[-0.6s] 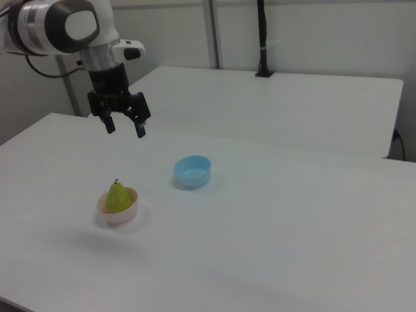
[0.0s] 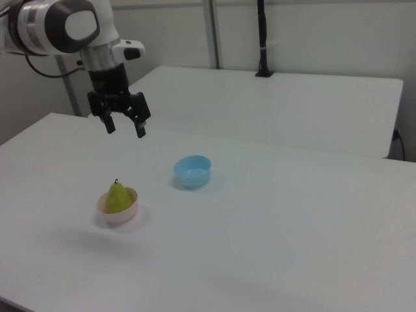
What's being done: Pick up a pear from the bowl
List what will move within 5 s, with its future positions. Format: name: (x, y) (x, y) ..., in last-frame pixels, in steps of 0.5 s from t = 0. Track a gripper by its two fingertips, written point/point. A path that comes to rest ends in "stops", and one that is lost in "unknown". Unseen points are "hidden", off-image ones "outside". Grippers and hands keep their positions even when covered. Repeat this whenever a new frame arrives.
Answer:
green pear: (118, 198) (118, 198) (118, 198) (118, 198) (118, 198) (117, 194) (110, 178) (104, 162) (114, 161) (146, 177) (177, 193)
gripper: (142, 136)/(114, 133) (136, 135)/(108, 132) (109, 137)/(80, 136) (115, 167)/(87, 166) (124, 192)/(99, 190) (127, 201)/(104, 200) (126, 202)/(108, 202) (117, 182)/(99, 182) (114, 148)/(94, 149) (166, 161)/(145, 160) (191, 195)/(172, 193)

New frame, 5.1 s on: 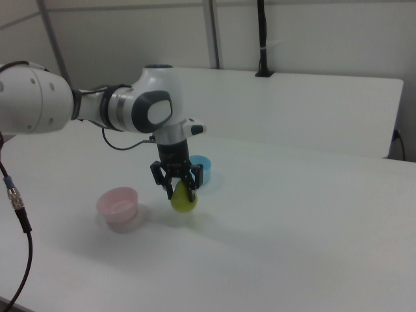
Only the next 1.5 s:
green pear: (183, 196) (185, 200) (187, 204) (187, 204)
gripper: (192, 200)/(173, 198) (197, 206)/(174, 204) (181, 170)/(152, 168) (145, 136)/(116, 134)

